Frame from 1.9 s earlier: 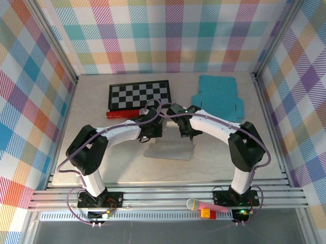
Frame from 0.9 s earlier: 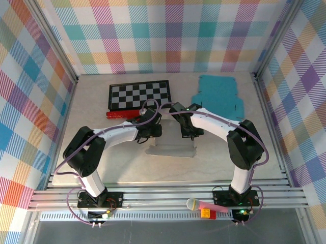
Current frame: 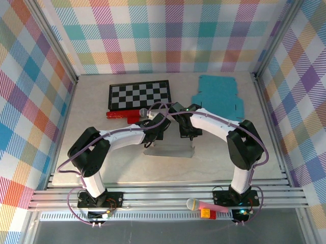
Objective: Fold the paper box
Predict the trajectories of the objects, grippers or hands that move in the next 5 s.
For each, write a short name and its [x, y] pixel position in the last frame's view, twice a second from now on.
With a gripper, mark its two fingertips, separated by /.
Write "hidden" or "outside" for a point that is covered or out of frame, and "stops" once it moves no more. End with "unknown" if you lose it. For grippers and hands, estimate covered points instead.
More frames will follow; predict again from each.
white paper box: [171, 137] [177, 133] [183, 129] [179, 131] [174, 133] [174, 133] [174, 133] [176, 132] [178, 131] stops
robot's left gripper: [152, 131]/[155, 131] [146, 109]/[158, 107] [128, 120]/[136, 117] [144, 140]/[152, 137] [148, 135]/[156, 132] [149, 133]/[157, 130] [150, 133]/[158, 130] [145, 132]/[153, 129] [135, 139]/[144, 137] [132, 144]/[140, 143] [136, 135]/[146, 135]
robot's right gripper: [193, 134]/[193, 134] [197, 136]/[198, 136] [198, 145]/[198, 145] [182, 150]/[183, 150] [179, 133]/[185, 145] [160, 118]/[171, 121] [156, 119]/[162, 120] [165, 115]/[165, 116] [183, 105]/[183, 106] [181, 102]/[182, 109] [194, 92]/[205, 98]

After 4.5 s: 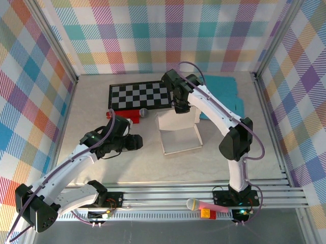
white paper box: [179, 131] [179, 131] [179, 131] [179, 131] [179, 130] [177, 126] [174, 122] [172, 123] [172, 129] [173, 131] [176, 129]
robot's left gripper: [132, 144]/[140, 143] [136, 135]/[146, 135] [147, 126]/[157, 126] [151, 122]/[159, 123] [156, 120]/[159, 120] [156, 119]/[157, 119] [153, 111]/[153, 111] [150, 113]/[150, 113] [151, 119]/[151, 119] [153, 120]/[153, 120] [154, 120]/[154, 120]
robot's right gripper: [181, 102]/[182, 109] [194, 92]/[205, 98] [204, 116]/[212, 116] [198, 115]/[205, 113] [196, 113]/[199, 112] [195, 111]/[195, 110] [190, 106]/[190, 105] [185, 109]/[186, 109] [185, 118]/[187, 118] [182, 122]/[194, 124] [200, 94]/[211, 101]

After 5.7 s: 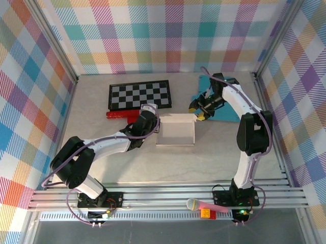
white paper box: [176, 130] [175, 131] [173, 133] [169, 135] [167, 139] [165, 138] [163, 139] stops
robot's left gripper: [155, 117]/[156, 117] [157, 117]/[157, 117] [156, 118]/[156, 118] [155, 121]/[155, 121] [152, 129]/[156, 129] [147, 135]/[156, 135] [141, 145]/[152, 145] [136, 141]/[147, 139] [135, 121]/[144, 118] [142, 130]/[148, 128] [140, 137]/[147, 135]
robot's right gripper: [190, 112]/[196, 117] [189, 117]/[194, 122] [188, 122]/[192, 126] [187, 129]/[190, 132] [184, 134]/[187, 136] [182, 136]/[185, 138] [180, 135]/[183, 137] [180, 136]/[183, 137] [181, 135]/[184, 137] [180, 135]/[184, 137] [179, 136]/[187, 140]

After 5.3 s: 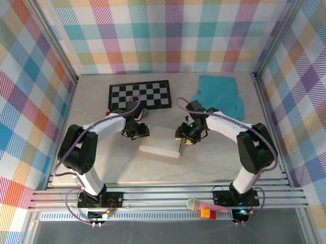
white paper box: [161, 141] [162, 141] [162, 142] [163, 142] [164, 141] [163, 140] [163, 139] [163, 139] [162, 137] [162, 135] [162, 133]
robot's left gripper: [141, 137]/[147, 136] [142, 139]/[147, 137] [143, 139]/[147, 138] [144, 140]/[146, 139] [144, 141]/[146, 140] [144, 141]/[144, 141] [142, 140]/[142, 140] [142, 140]/[142, 140] [141, 140]/[142, 140] [139, 141]/[142, 139] [148, 127]/[153, 128]
robot's right gripper: [177, 139]/[184, 142] [177, 144]/[183, 146] [179, 145]/[182, 145] [177, 143]/[185, 145] [178, 138]/[187, 142] [174, 140]/[183, 144] [173, 137]/[181, 142] [177, 133]/[186, 137] [172, 133]/[180, 138] [166, 132]/[171, 136] [172, 127]/[175, 132]

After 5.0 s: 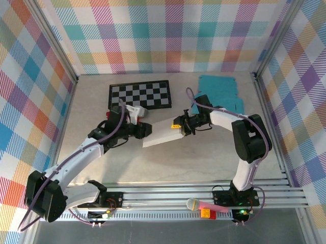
white paper box: [162, 133] [168, 135] [173, 137] [178, 139] [179, 140] [173, 139] [170, 138] [169, 138] [168, 139] [167, 142] [167, 142]
robot's left gripper: [148, 127]/[152, 128] [157, 140]/[161, 147] [158, 142]/[162, 151] [163, 142]/[164, 147] [163, 143]/[165, 147] [156, 141]/[158, 145] [156, 141]/[158, 145] [155, 140]/[158, 145] [154, 142]/[156, 145] [152, 144]/[153, 148] [152, 145]/[153, 149]
robot's right gripper: [171, 127]/[174, 132] [179, 131]/[182, 137] [184, 135]/[186, 141] [187, 135]/[190, 144] [205, 124]/[209, 135] [190, 134]/[197, 141] [184, 129]/[191, 136] [184, 130]/[188, 135] [190, 114]/[197, 118] [185, 126]/[191, 126] [183, 127]/[188, 127]

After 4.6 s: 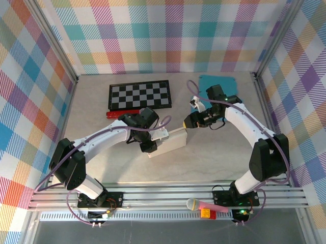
robot's left gripper: [152, 145]/[153, 149] [152, 145]/[153, 149] [152, 145]/[153, 149] [152, 145]/[153, 149] [152, 145]/[153, 148] [152, 144]/[154, 148] [152, 144]/[154, 148] [152, 142]/[154, 147] [148, 135]/[154, 143] [141, 132]/[149, 138] [139, 136]/[145, 139]

